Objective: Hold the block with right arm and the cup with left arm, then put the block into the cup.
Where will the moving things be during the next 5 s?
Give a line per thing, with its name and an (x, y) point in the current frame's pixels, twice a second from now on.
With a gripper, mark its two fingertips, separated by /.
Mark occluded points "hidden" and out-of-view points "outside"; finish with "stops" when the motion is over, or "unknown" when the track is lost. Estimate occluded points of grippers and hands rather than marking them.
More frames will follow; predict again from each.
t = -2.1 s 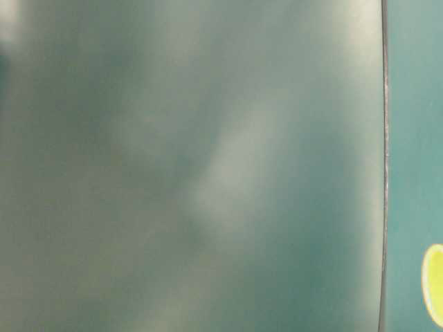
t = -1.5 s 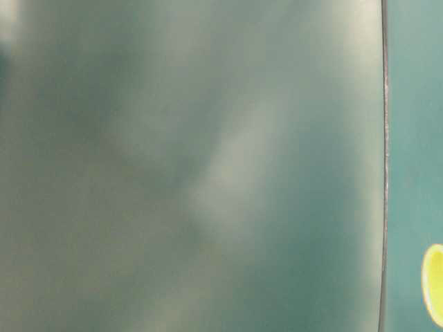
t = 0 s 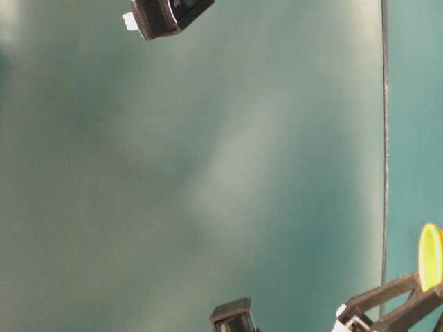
yellow-orange plastic cup: (433, 259) (429, 238) (425, 218) (419, 197) (410, 176) (409, 172) stops
left gripper: outside outside outside outside outside outside (309, 172)/(314, 132) (307, 175)/(312, 135) (292, 192)/(312, 152) (286, 200)/(313, 160) (287, 199)/(314, 160)
right gripper: (442, 290)/(437, 271) (442, 263)/(436, 246) (442, 236)/(434, 221) (442, 206)/(429, 196) (442, 171)/(419, 171) (442, 165)/(418, 167) stops

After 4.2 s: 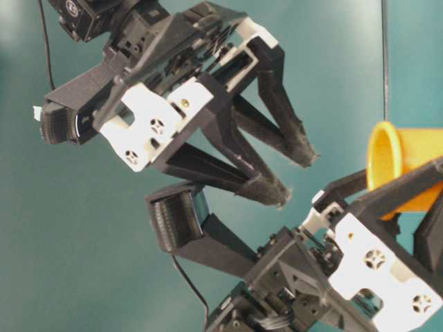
left gripper: (285, 201)/(312, 160) (286, 200)/(313, 160) (289, 197)/(311, 160) (308, 168)/(317, 146) (334, 125)/(330, 121) (332, 117)/(328, 114) (331, 110)/(327, 109) (332, 110)/(328, 108) stops

